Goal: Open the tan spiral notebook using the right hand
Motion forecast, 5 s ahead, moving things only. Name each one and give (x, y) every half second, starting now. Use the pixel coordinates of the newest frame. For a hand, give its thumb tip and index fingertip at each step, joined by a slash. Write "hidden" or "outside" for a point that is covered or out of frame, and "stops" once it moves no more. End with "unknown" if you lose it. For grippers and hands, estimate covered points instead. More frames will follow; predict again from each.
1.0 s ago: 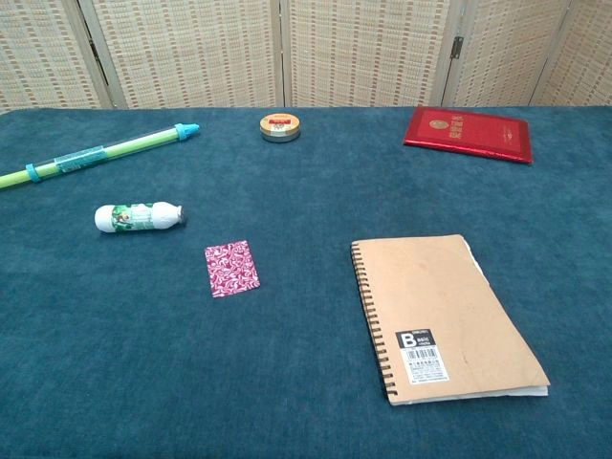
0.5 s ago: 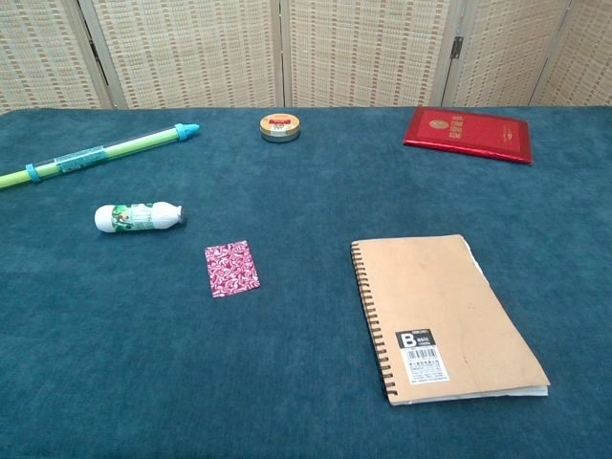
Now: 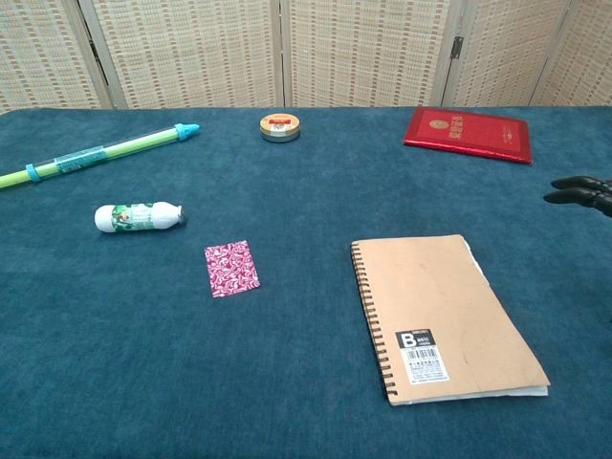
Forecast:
tan spiral notebook: (441, 322) (441, 322) (441, 322) (440, 322) (424, 318) (402, 305) (380, 300) (347, 305) (329, 307) (328, 302) (329, 301)
five-fingered robot hand: (610, 312)/(543, 198) (537, 315)/(482, 203) (517, 321)/(466, 214) (509, 323)/(459, 218) (490, 318)/(447, 210) (466, 296)/(407, 181) (375, 268)/(303, 162) (274, 271)/(218, 166) (268, 262)/(210, 156) (394, 200)/(344, 78) outside

